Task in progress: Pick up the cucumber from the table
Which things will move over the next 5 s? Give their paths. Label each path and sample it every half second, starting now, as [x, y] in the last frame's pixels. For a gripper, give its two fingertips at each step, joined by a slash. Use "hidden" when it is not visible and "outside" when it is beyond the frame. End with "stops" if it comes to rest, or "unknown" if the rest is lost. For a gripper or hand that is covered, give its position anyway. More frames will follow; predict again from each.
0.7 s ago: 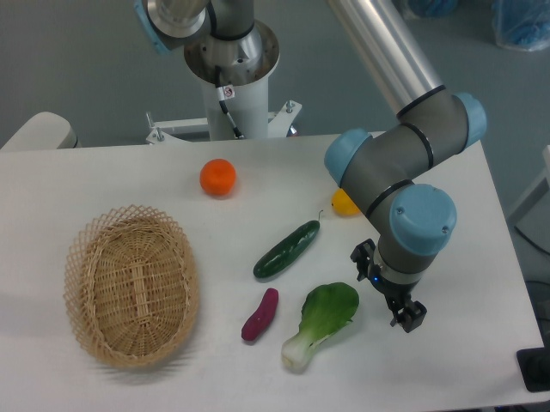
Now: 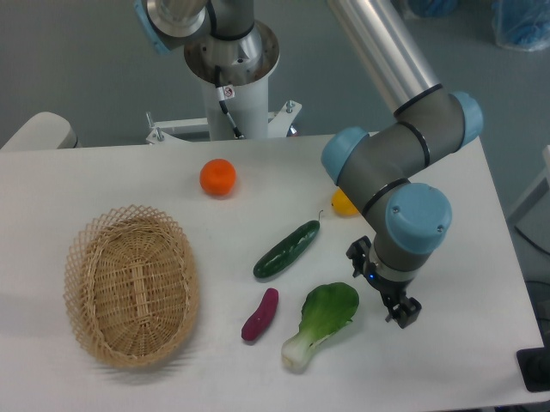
dark green cucumber: [287, 250] [287, 250] [287, 250] [287, 250] [287, 250] [287, 250] [289, 252] [305, 260] [328, 280] [349, 306] [361, 326]
gripper: [392, 318]/[361, 278] [367, 292]/[337, 254] [341, 267]/[313, 232] [325, 253]/[299, 219] [319, 254]/[291, 222] [313, 254]/[290, 227] [308, 248]/[297, 237] [323, 253]/[314, 244] [352, 271]/[342, 261] [376, 298]/[365, 288] [387, 318]/[376, 308]

